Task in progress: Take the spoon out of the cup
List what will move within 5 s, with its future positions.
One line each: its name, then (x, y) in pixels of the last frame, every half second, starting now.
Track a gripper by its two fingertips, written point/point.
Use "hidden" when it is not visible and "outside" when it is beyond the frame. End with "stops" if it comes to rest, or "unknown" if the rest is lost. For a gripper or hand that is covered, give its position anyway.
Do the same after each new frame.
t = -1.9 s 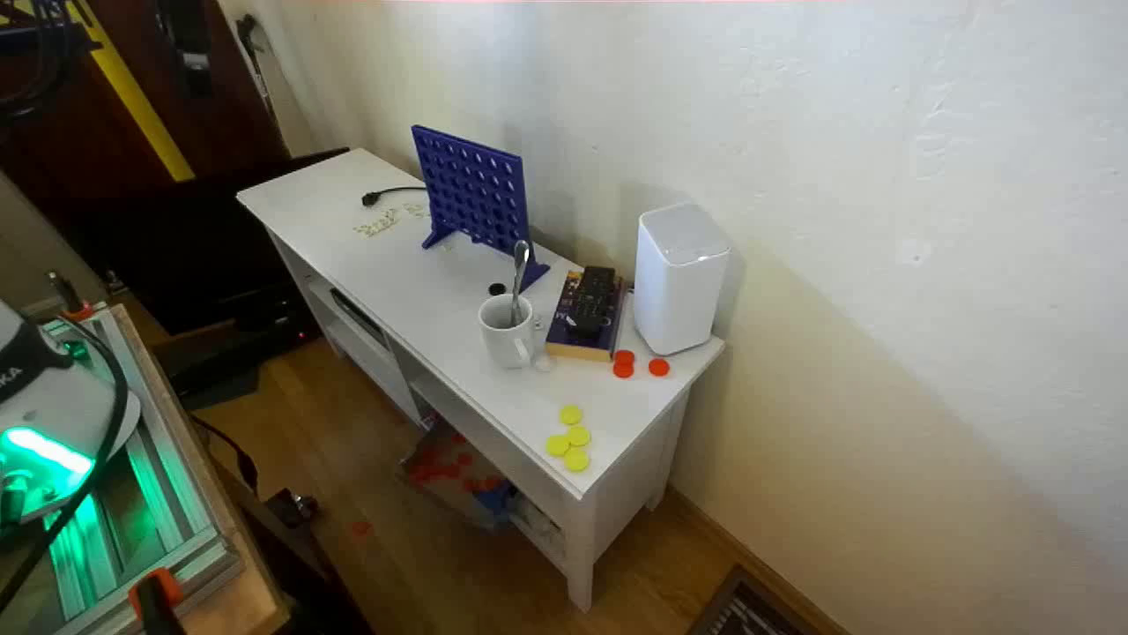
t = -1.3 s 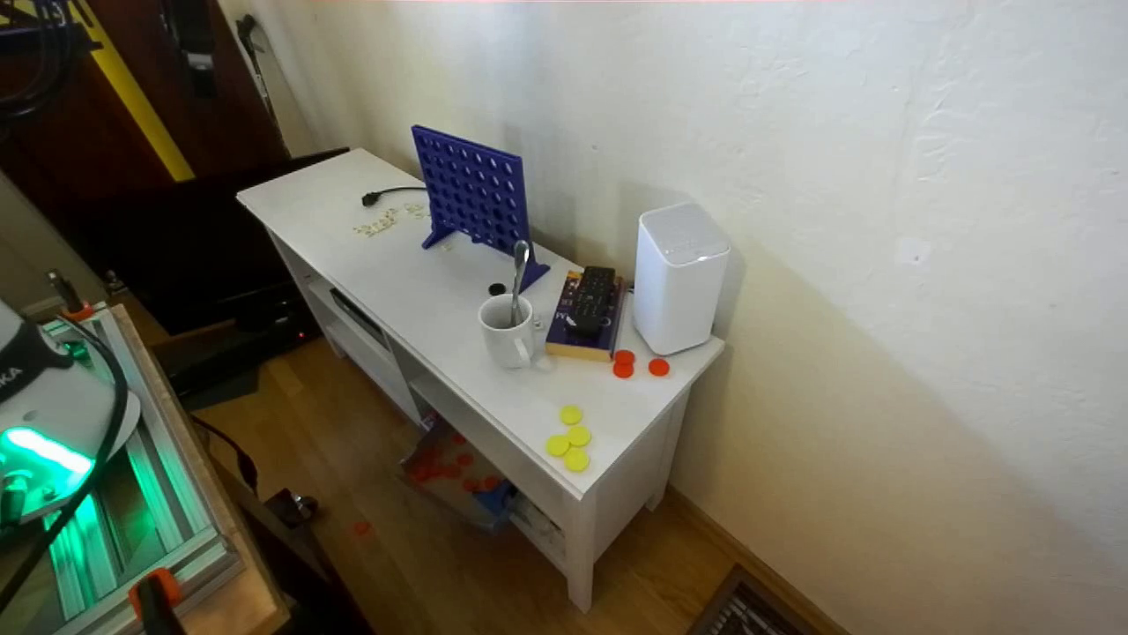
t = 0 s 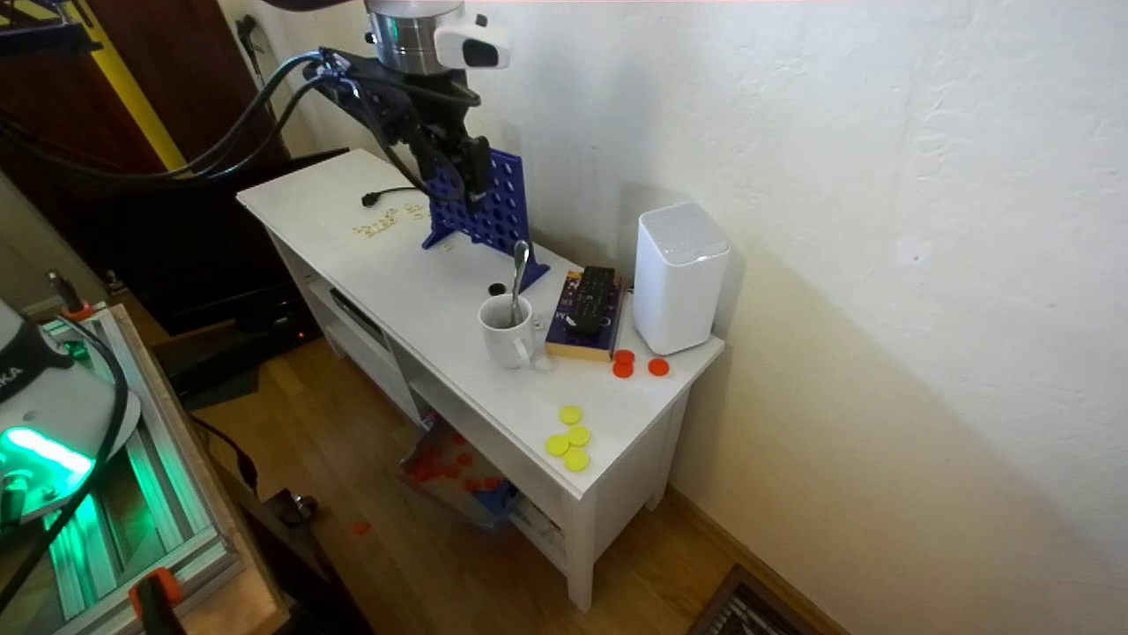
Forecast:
gripper: (475, 211)/(433, 181) (491, 216)/(449, 186) (514, 208)/(468, 184) (536, 205)/(484, 186) (544, 248)/(491, 230) (542, 245)/(488, 228) (534, 235)/(481, 220) (530, 245)/(477, 230) (531, 247)/(478, 235) (532, 251)/(482, 241) (530, 254)/(493, 246)

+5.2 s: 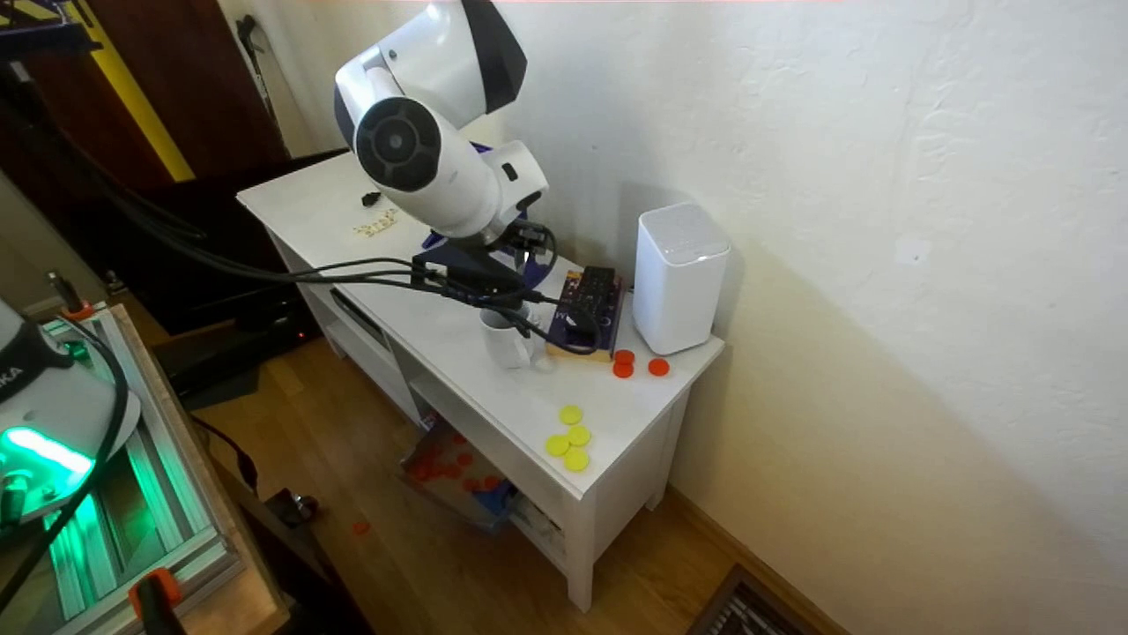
metal spoon: (516, 298) (516, 298) (516, 298) (516, 298) (516, 298) (516, 298) (516, 298) (516, 298) (516, 296) (507, 281) (497, 266)
gripper: (531, 253)/(497, 246) (533, 253)/(500, 245) (530, 256)/(499, 249) (529, 254)/(504, 248) (533, 253)/(507, 246) (533, 257)/(509, 250) (527, 261)/(513, 256) (530, 262)/(515, 258) (532, 259)/(517, 254) (525, 243)/(509, 239) (508, 209)/(491, 206)

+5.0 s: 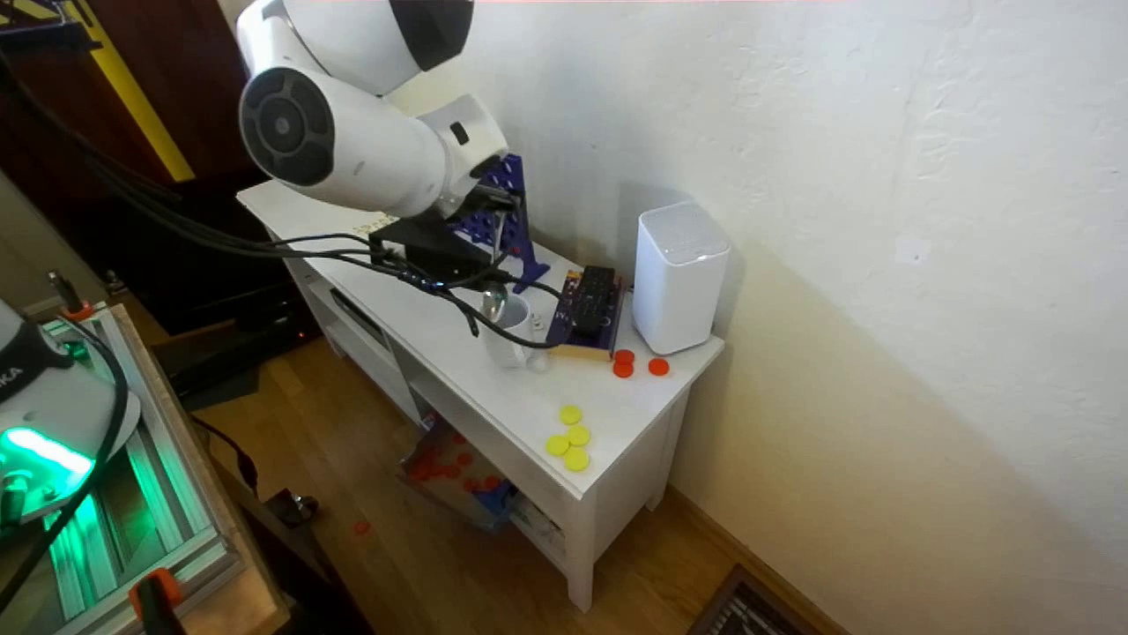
metal spoon: (497, 266) (451, 224) (403, 202) (424, 246) (445, 290) (444, 312) (433, 326) (426, 333) (427, 327) (435, 321) (435, 321)
gripper: (508, 209)/(491, 206) (446, 170)/(430, 174) (376, 136)/(363, 145) (421, 183)/(410, 193) (434, 262)/(422, 270) (438, 265)/(426, 273) (421, 304)/(409, 312) (416, 307)/(405, 315) (406, 305)/(396, 315) (411, 292)/(396, 310) (394, 259)/(359, 292)

